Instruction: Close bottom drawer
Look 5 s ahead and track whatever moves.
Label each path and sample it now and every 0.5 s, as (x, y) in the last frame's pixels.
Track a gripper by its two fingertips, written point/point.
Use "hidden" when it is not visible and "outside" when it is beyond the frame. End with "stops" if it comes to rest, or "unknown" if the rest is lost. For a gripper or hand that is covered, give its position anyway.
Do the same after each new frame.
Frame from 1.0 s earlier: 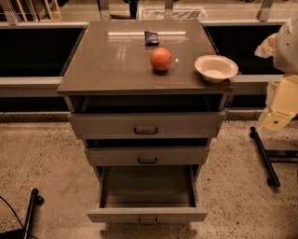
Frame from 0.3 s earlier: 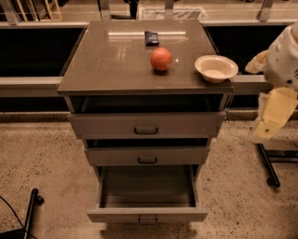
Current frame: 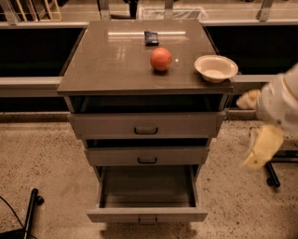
white gripper with yellow fingers: (237, 103)/(243, 168) (232, 140)/(230, 198) (226, 151)/(220, 203) (216, 155)/(205, 199) (201, 165)/(185, 204) (191, 172)/(173, 207) (190, 174)/(170, 208) (176, 182)/(159, 221) (171, 190)/(155, 228) (170, 193)/(156, 227) (169, 203)/(160, 224)

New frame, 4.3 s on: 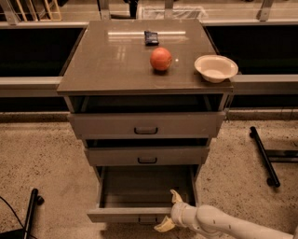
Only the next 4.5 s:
grey drawer with black handle: (147, 193) (147, 193) (147, 193) (147, 193) (147, 193) (147, 192) (147, 187) (147, 182) (147, 176) (147, 169)
white gripper with yellow fingers: (171, 190)/(154, 228) (170, 200)/(159, 225) (168, 210)/(164, 222) (168, 217)/(167, 220) (168, 218)/(167, 221) (166, 216)/(165, 220) (162, 211)/(160, 215) (158, 205)/(157, 208) (157, 198)/(156, 202) (160, 182)/(156, 204)

